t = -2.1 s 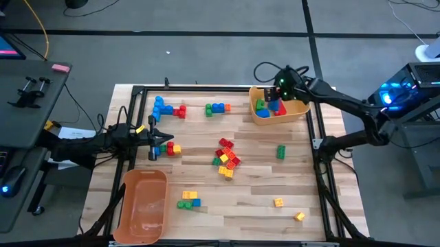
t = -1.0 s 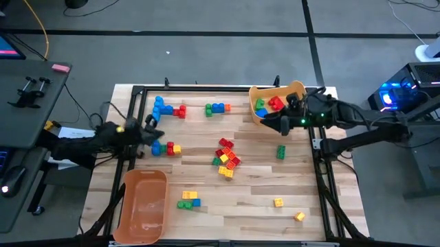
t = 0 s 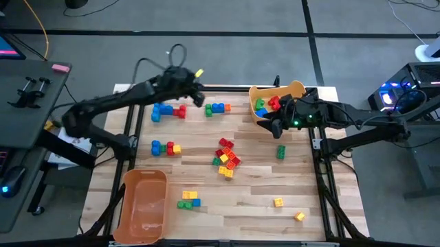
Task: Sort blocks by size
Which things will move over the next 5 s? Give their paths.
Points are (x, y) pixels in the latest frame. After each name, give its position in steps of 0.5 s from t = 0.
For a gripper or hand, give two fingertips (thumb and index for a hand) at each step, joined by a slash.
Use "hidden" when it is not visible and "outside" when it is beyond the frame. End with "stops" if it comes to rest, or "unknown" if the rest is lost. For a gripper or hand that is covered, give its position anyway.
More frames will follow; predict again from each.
large blue block: (218, 108) (218, 108) (218, 108) (218, 108) (217, 106) (226, 84) (248, 96) (264, 104) (263, 105) stops
robot's left gripper: (203, 85)/(204, 87) (222, 94)/(226, 101) (216, 99)/(219, 108) (213, 104)/(215, 112) (213, 106)/(213, 109) (223, 83)/(224, 86) (258, 92)/(260, 95) (256, 90)/(262, 101) (188, 79)/(199, 85) (152, 104)/(163, 105) (148, 113)/(158, 114)
robot's right gripper: (257, 123)/(263, 117) (256, 125)/(262, 118) (250, 131)/(256, 125) (249, 132)/(255, 126) (249, 132)/(255, 125) (247, 122)/(251, 114) (272, 98)/(272, 90) (267, 100)/(269, 92) (266, 103)/(268, 95) stops

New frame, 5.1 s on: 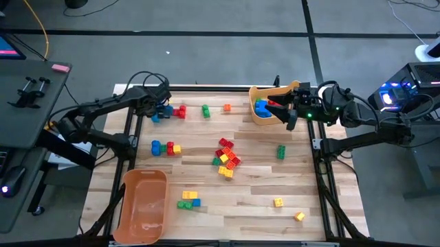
long blue block: (157, 109) (157, 109) (157, 109) (158, 109) (159, 106) (171, 98) (223, 103) (260, 94) (271, 98) (271, 106) (272, 106)
robot's left gripper: (148, 113)/(158, 115) (149, 115)/(159, 116) (150, 114)/(159, 115) (152, 117)/(160, 118) (148, 113)/(152, 114) (171, 108)/(175, 109) (222, 115)/(224, 116) (261, 99)/(263, 101) (257, 95)/(264, 104) (204, 93)/(215, 100) (156, 95)/(164, 105)
robot's right gripper: (265, 106)/(268, 98) (265, 106)/(268, 98) (265, 106)/(268, 98) (265, 107)/(268, 99) (265, 106)/(268, 99) (267, 98)/(270, 91) (267, 89)/(272, 86) (259, 93)/(265, 89) (259, 93)/(265, 89) (258, 97)/(264, 93) (258, 100)/(263, 95)

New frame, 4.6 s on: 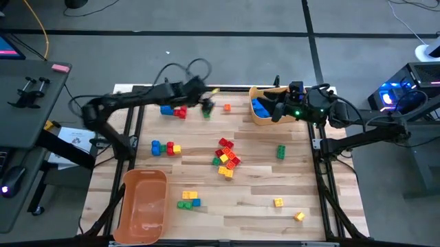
terracotta plastic bin: (142, 206) (142, 206) (142, 206) (142, 206) (142, 205) (142, 205) (142, 204) (141, 203) (141, 203) (141, 201) (143, 194)
human hand: outside outside (140, 245)/(133, 234) (143, 243)/(136, 230) (143, 244)/(136, 233) (146, 246)/(139, 238) (151, 246)/(145, 240) (147, 244)/(139, 233) outside (151, 246)/(144, 239) (150, 246)/(143, 236)
robot's left gripper: (196, 96)/(207, 103) (157, 95)/(163, 106) (164, 100)/(163, 112) (164, 101)/(163, 112) (164, 101)/(162, 111) (171, 103)/(172, 113) (171, 102)/(171, 112) (165, 91)/(165, 101) (177, 102)/(177, 112) (170, 104)/(168, 113) (168, 104)/(167, 112)

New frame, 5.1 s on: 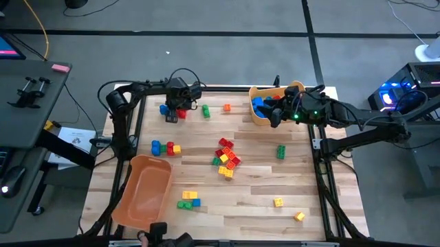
large blue block: (166, 110) (164, 110) (174, 102) (193, 135) (233, 161) hidden hidden hidden hidden hidden hidden
small yellow block: (222, 170) (222, 170) (222, 170) (221, 172) (214, 190) (199, 227) stops
robot's left gripper: (168, 104)/(167, 112) (167, 107)/(166, 110) (177, 97)/(178, 99) (169, 137)/(170, 137) (167, 159)/(167, 159) (171, 155)/(171, 155) (171, 156)/(171, 156) (169, 147)/(171, 149) (155, 133)/(166, 136) (151, 141)/(162, 140) (152, 146)/(162, 145)
robot's right gripper: (257, 107)/(264, 102) (257, 107)/(263, 102) (257, 107)/(263, 102) (258, 110)/(265, 104) (259, 114)/(266, 109) (261, 127)/(268, 120) stops

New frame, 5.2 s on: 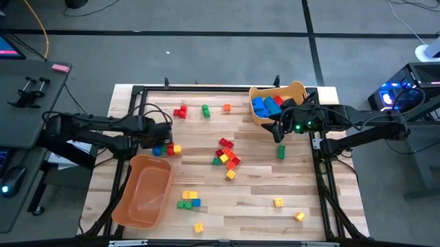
large blue block: (157, 148) (167, 127) (161, 152) (149, 187) (143, 196) (140, 198) stops
small green block: (163, 148) (172, 140) (176, 137) stops
red block: (170, 148) (176, 147) stops
small yellow block: (193, 195) (193, 195) (193, 195) (193, 195) (193, 195) (193, 195) hidden (195, 195) (198, 194) (203, 193) (207, 190)
robot's left gripper: (155, 146)/(160, 145) (165, 124)/(168, 124) (174, 142)/(176, 143) (142, 181)/(147, 185) (168, 181)/(173, 188) (185, 189)/(179, 202) (184, 198)/(181, 211) (182, 198)/(179, 210) (187, 199)/(184, 211) (187, 197)/(185, 208) (192, 188)/(192, 192)

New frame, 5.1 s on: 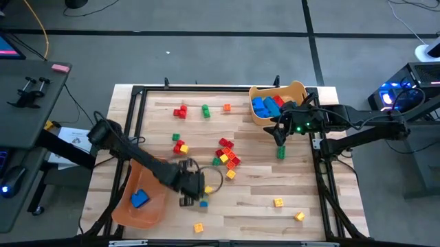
large green block: hidden (186, 139) (157, 185) hidden (156, 180) (156, 180) hidden hidden hidden hidden (214, 119)
robot's left gripper: (193, 181)/(194, 185) (185, 141)/(187, 144) (153, 187)/(154, 191) (150, 176)/(156, 186) (173, 138)/(181, 146) (166, 158)/(171, 168) (154, 178)/(156, 189) (156, 177)/(158, 187) (155, 183)/(157, 188) (151, 176)/(153, 180) (191, 131)/(193, 136)

